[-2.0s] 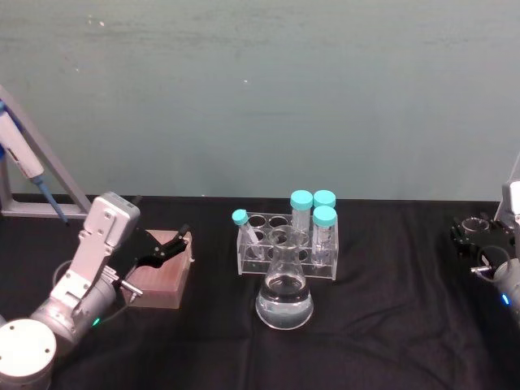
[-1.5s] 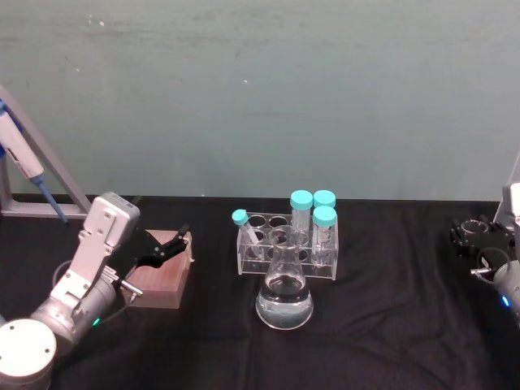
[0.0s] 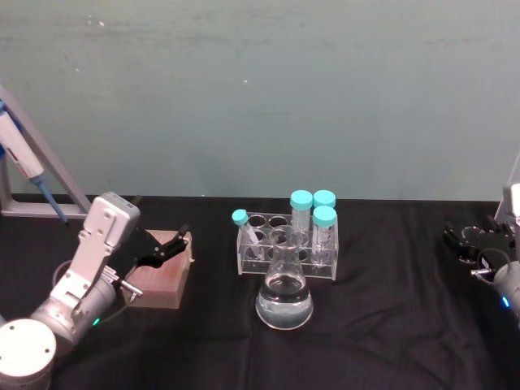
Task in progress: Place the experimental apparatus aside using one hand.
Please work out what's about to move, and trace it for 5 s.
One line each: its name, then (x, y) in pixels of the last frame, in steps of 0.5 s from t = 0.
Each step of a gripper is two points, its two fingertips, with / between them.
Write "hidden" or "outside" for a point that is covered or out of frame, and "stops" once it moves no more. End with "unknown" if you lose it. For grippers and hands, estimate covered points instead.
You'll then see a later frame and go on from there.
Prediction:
robot's right gripper: (451, 227)/(488, 221) (447, 229)/(493, 221) (444, 217)/(491, 205) (426, 207)/(473, 189) (402, 215)/(446, 191) (369, 239)/(408, 206) (350, 258)/(382, 220) (337, 265)/(363, 226) (324, 270)/(347, 228) (313, 270)/(334, 229) (301, 266)/(321, 226)

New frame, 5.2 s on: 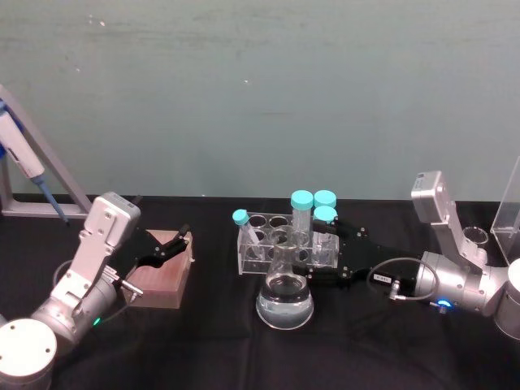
robot's right gripper: (295, 265)/(315, 226) (287, 263)/(307, 224) (278, 266)/(298, 226) (273, 265)/(292, 225) (267, 266)/(287, 226) (265, 267)/(285, 228) (265, 266)/(284, 228) (265, 267)/(284, 228) (268, 259)/(280, 235) (270, 255)/(278, 238) (274, 256)/(283, 238)

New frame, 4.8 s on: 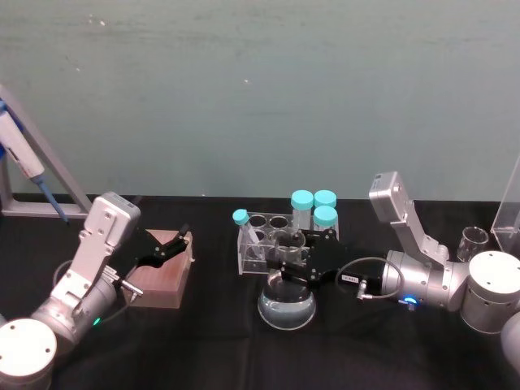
conical flask with clear liquid: (288, 285) (306, 278) (327, 268) (366, 258) (413, 247) (449, 245) (468, 248) (476, 251) (482, 254) stops
robot's right gripper: (271, 258)/(279, 240) (282, 250)/(292, 233) (311, 238)/(323, 221) (359, 220)/(373, 206) (405, 209)/(422, 198) (440, 209)/(460, 200) (461, 213)/(483, 205) (471, 215)/(494, 209) (476, 217)/(499, 211) (482, 216)/(505, 212) (482, 216)/(505, 212)

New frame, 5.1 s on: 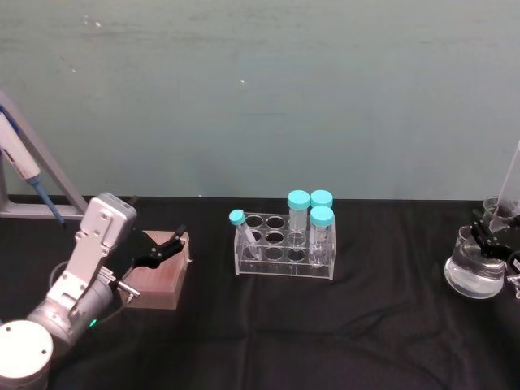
robot's right gripper: (482, 217)/(504, 212) (477, 216)/(499, 213) (475, 216)/(497, 213) (475, 217)/(497, 213) (476, 217)/(497, 213) (469, 217)/(503, 211) (463, 218)/(511, 211) (462, 219)/(511, 211) (467, 209)/(518, 197) (461, 199)/(513, 182) (449, 219)/(499, 195)

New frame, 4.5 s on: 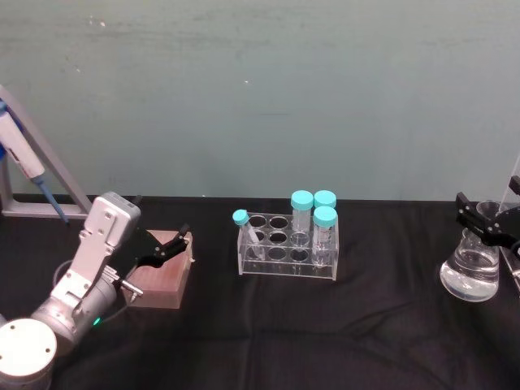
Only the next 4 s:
robot's right gripper: (461, 199)/(513, 182) (449, 219)/(499, 195) (471, 265)/(518, 243) (492, 299)/outside stops

